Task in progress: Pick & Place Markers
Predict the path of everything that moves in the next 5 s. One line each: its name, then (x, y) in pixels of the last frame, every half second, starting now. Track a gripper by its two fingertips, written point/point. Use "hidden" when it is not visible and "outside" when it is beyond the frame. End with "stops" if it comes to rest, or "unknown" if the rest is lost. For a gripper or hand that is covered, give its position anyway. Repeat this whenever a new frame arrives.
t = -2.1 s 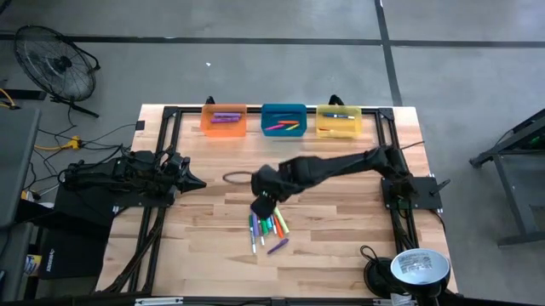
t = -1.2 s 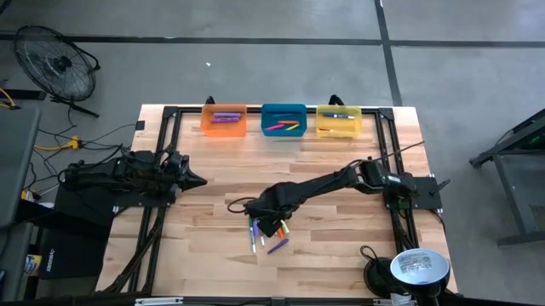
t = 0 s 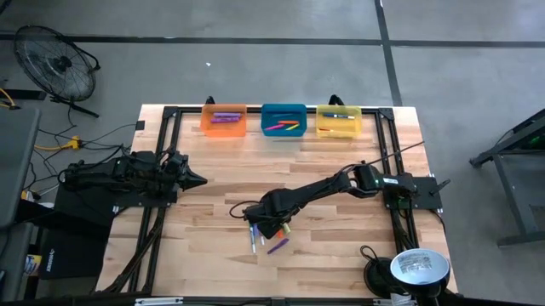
pale yellow highlighter: (282, 220) (283, 219) (281, 220) (283, 219) hidden hidden hidden hidden (233, 151) stops
robot's left gripper: (207, 181)/(207, 181) (207, 181)/(207, 181) (207, 181)/(207, 181) (207, 182)/(207, 182) (207, 182)/(207, 182) (207, 182)/(207, 182) (208, 172)/(208, 172) (210, 159)/(209, 165) (218, 152)/(217, 159) (225, 150)/(224, 159) (232, 149)/(232, 157)
robot's right gripper: (281, 221)/(289, 213) (279, 218)/(287, 210) (282, 230)/(290, 223) (284, 229)/(289, 225) (286, 223)/(288, 221) (284, 198)/(286, 196) (269, 176)/(271, 173) (241, 166)/(243, 163) (236, 159)/(237, 156) stops

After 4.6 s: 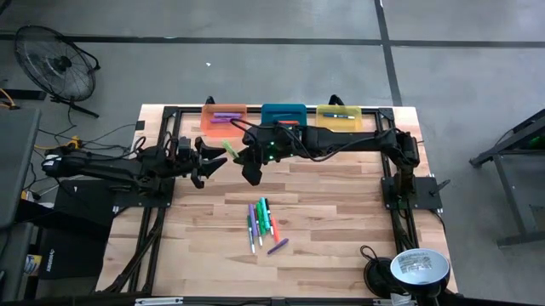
pale yellow highlighter: (232, 151) (230, 151) (228, 152) (227, 151) (227, 150) (228, 146) (228, 137) (228, 128) (227, 118) hidden hidden
robot's left gripper: (227, 150)/(227, 159) (232, 147)/(232, 155) (235, 147)/(235, 155) (236, 149)/(236, 153) (236, 149)/(236, 151) (235, 146)/(235, 148) (233, 133)/(234, 135) (232, 123)/(234, 125) (233, 113)/(235, 115) (229, 112)/(230, 115) (230, 116)/(230, 119)
robot's right gripper: (235, 160)/(236, 158) (233, 159)/(234, 156) (231, 162)/(232, 159) (232, 160)/(232, 157) (232, 160)/(233, 157) (236, 159)/(239, 149) (258, 145)/(262, 135) (267, 144)/(272, 134) stops

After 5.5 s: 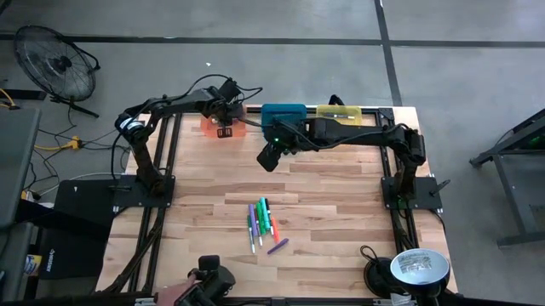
robot's left gripper: (230, 117)/(230, 120) (226, 117)/(227, 124) (224, 110)/(227, 117) (227, 112)/(229, 118) (220, 134)/(223, 141) (215, 157)/(217, 163) (211, 173)/(211, 181) (207, 181)/(207, 189) stops
robot's right gripper: (264, 150)/(271, 142) (266, 156)/(273, 147) (267, 157)/(273, 147) (273, 162)/(279, 152) (279, 165)/(284, 155) (279, 176)/(286, 166) (279, 197)/(288, 189) (272, 218)/(281, 211) (268, 233)/(278, 228) (267, 239)/(276, 233) (271, 258)/(275, 246)

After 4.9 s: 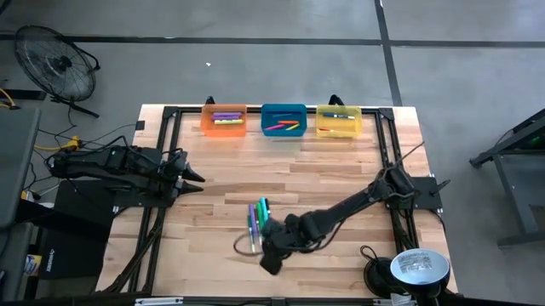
dark purple marker: hidden hidden hidden hidden hidden hidden hidden (258, 240) (245, 223) (239, 210) hidden
white marker with green cap: (251, 234) (251, 234) (251, 234) (251, 234) (251, 234) (251, 234) (251, 234) (242, 236) (234, 238) stops
robot's right gripper: (269, 254)/(275, 243) (278, 256)/(276, 243) (283, 252)/(281, 240) (284, 251)/(281, 240) (285, 253)/(282, 245) (285, 250)/(285, 248) (279, 249)/(279, 247) (266, 246)/(266, 244) (250, 227)/(250, 225) (238, 200)/(238, 198) (230, 176)/(231, 175)

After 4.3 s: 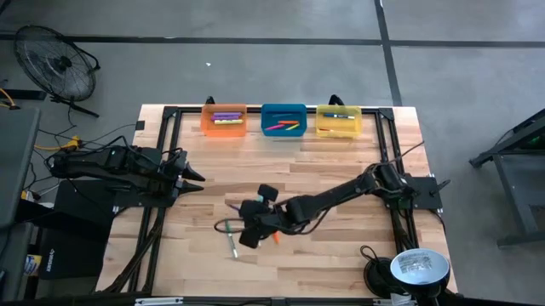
dark purple marker: (239, 210) hidden hidden hidden (285, 124) (295, 119) (294, 114) (291, 111) (286, 112) (284, 115) (284, 116)
white marker with green cap: (231, 239) (235, 238) (239, 237) (243, 236) (248, 235) stops
robot's left gripper: (205, 180)/(204, 188) (205, 177)/(205, 185) (205, 173)/(205, 181) (205, 169)/(206, 176) (205, 164)/(207, 170) (203, 159)/(206, 165) (202, 154)/(205, 160) stops
robot's right gripper: (242, 212)/(243, 210) (233, 185)/(234, 184) (242, 162)/(243, 160) (277, 136)/(278, 134) (294, 127)/(295, 125) (292, 124)/(293, 123) (293, 113)/(294, 112) (292, 116)/(293, 115) (285, 113)/(286, 112) (290, 120)/(290, 119) (293, 123)/(293, 122)

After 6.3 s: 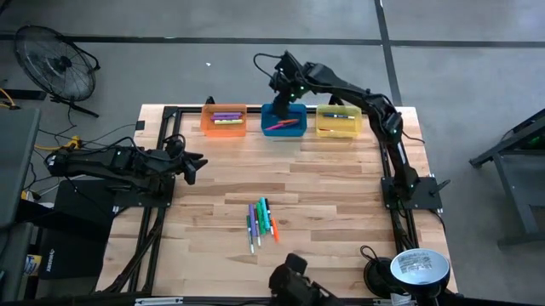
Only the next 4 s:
robot's left gripper: (204, 155)/(208, 160) (206, 162)/(209, 167) (207, 170)/(209, 176) (208, 175)/(208, 183) (208, 178)/(208, 186) stops
robot's right gripper: (273, 106)/(276, 100) (252, 128)/(255, 123) (243, 170)/(247, 164) (243, 196)/(249, 189) (264, 226)/(271, 222) (269, 239)/(274, 235) (258, 250)/(266, 244) (233, 236)/(238, 231) (245, 240)/(250, 235)

